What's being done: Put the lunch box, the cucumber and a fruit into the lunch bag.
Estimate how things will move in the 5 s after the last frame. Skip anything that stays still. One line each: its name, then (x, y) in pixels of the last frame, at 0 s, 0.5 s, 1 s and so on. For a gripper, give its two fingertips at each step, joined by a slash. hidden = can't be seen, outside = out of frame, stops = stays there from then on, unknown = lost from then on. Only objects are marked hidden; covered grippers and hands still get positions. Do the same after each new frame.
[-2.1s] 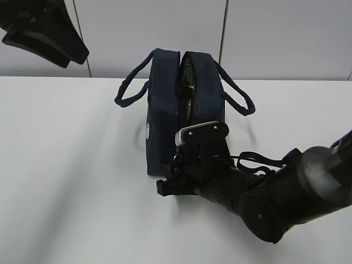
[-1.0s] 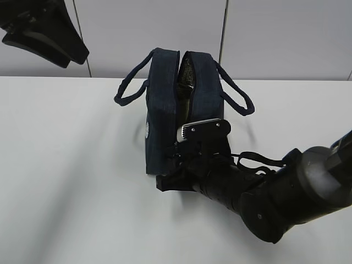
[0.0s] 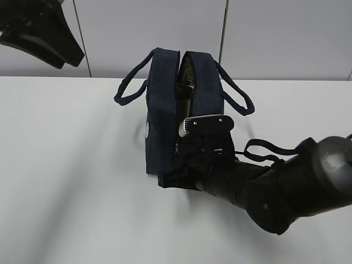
robot's left gripper: (67, 63)/(80, 61) (67, 63)/(79, 61) (66, 63)/(79, 61) (75, 65)/(88, 64) (83, 68)/(96, 68) (83, 68)/(96, 68) (94, 88)/(107, 90) (97, 128)/(112, 134) (120, 122)/(134, 129) (147, 136)/(160, 143) (154, 127)/(168, 134)
robot's right gripper: (176, 163)/(176, 163) (175, 150)/(175, 150) (182, 146)/(182, 146) (183, 138)/(183, 138) (183, 124)/(183, 124) (179, 104)/(179, 104) (179, 82)/(179, 82) (181, 80)/(181, 80) (182, 85)/(182, 85) stops

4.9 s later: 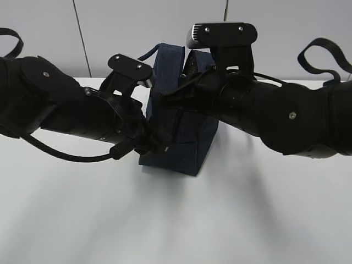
robot's left gripper: (155, 129)/(170, 137) (157, 132)/(164, 136) (164, 141)/(164, 141) (164, 150)/(164, 150) (161, 148)/(161, 148) (144, 121)/(161, 135) (141, 117)/(159, 132) (150, 115)/(168, 129) (157, 119)/(159, 120) (156, 116)/(157, 117) (157, 116)/(157, 117)
robot's right gripper: (183, 85)/(183, 85) (182, 86)/(182, 86) (183, 85)/(183, 85) (184, 84)/(184, 84) (187, 83)/(187, 83) (189, 83)/(189, 83) (189, 83)/(189, 83) (189, 83)/(189, 83) (189, 82)/(189, 82) (194, 79)/(194, 79) (203, 75)/(203, 75)

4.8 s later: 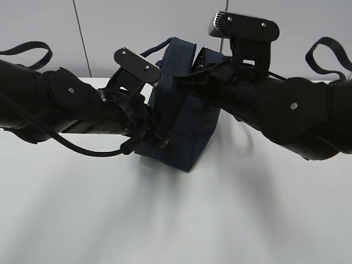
navy lunch bag: (184, 104) (187, 105) (188, 107) (189, 109) (191, 112) (189, 118) (188, 123) (188, 125) (188, 125) (187, 126) (185, 127)
robot's left gripper: (156, 116)/(157, 117) (160, 118)/(161, 118) (168, 119)/(169, 120) (164, 122)/(165, 123) (176, 128)/(177, 129) (172, 139)/(173, 140) (178, 149)/(179, 150) (175, 143)/(190, 154) (146, 96)/(165, 97) (143, 130)/(155, 132) (107, 123)/(126, 120)
robot's right gripper: (201, 76)/(201, 76) (209, 70)/(209, 70) (211, 58)/(211, 58) (207, 52)/(207, 52) (205, 46)/(205, 46) (200, 45)/(200, 45) (195, 44)/(195, 44) (193, 46)/(193, 46) (193, 46)/(193, 46) (192, 47)/(192, 47) (190, 51)/(190, 51)

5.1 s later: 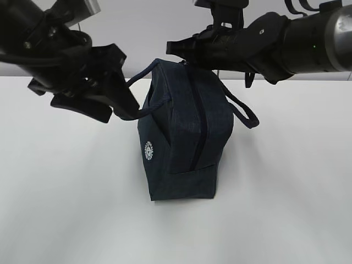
navy lunch bag: (185, 128) (184, 128) (183, 130) (181, 132) (177, 135) (174, 134) stops
robot's left gripper: (112, 116)/(133, 112) (139, 104)/(162, 96) (158, 106)/(180, 98) (165, 115)/(167, 115) (154, 120)/(155, 120) (152, 116)/(153, 117) (151, 119)/(152, 119) (149, 122)/(150, 122) (149, 122)/(150, 123) (132, 90)/(148, 93) (139, 76)/(156, 76)
robot's right gripper: (189, 53)/(189, 53) (187, 55)/(187, 55) (187, 55)/(187, 55) (186, 57)/(186, 57) (182, 46)/(182, 46) (182, 46)/(182, 46) (176, 44)/(176, 44) (176, 46)/(176, 46) (182, 51)/(182, 51) stops

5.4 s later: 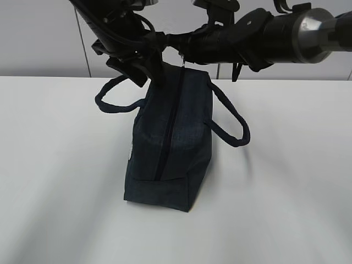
navy lunch bag: (172, 135) (169, 136) (168, 136) (172, 136) (178, 135) (183, 136) (187, 138) (189, 142) (188, 147) (188, 149) (189, 151)
robot's left gripper: (146, 82)/(163, 83) (156, 92)/(160, 92) (157, 92)/(158, 92) (163, 92)/(164, 92) (174, 93)/(175, 93) (182, 89)/(182, 89) (189, 93)/(189, 93) (190, 95)/(191, 95) (188, 108)/(188, 108) stops
robot's right gripper: (185, 51)/(185, 51) (184, 50)/(184, 50) (186, 49)/(186, 49) (188, 56)/(188, 56) (196, 56)/(196, 56) (194, 49)/(194, 49) (195, 59)/(195, 59) (196, 69)/(196, 69) (196, 69)/(196, 69) (194, 77)/(194, 77) (193, 81)/(193, 81)

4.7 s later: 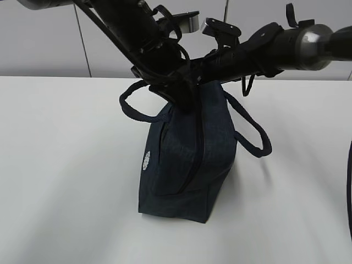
navy lunch bag: (188, 150) (189, 153) (190, 156) (190, 158) (189, 158) (187, 159) (185, 159) (184, 157) (182, 156) stops
robot's left gripper: (189, 109)/(189, 109) (188, 111)/(189, 111) (189, 114)/(190, 114) (189, 114)/(190, 114) (189, 116)/(190, 116) (190, 116)/(190, 116) (174, 117)/(175, 117) (164, 115)/(166, 115) (132, 84)/(153, 89) (98, 31)/(123, 35) (14, 26)/(39, 31)
robot's right gripper: (193, 79)/(193, 79) (191, 80)/(191, 80) (193, 87)/(193, 87) (192, 94)/(192, 94) (189, 89)/(191, 89) (187, 77)/(204, 76) (214, 65)/(233, 60) (230, 49)/(250, 43) (252, 35)/(276, 29) outside outside

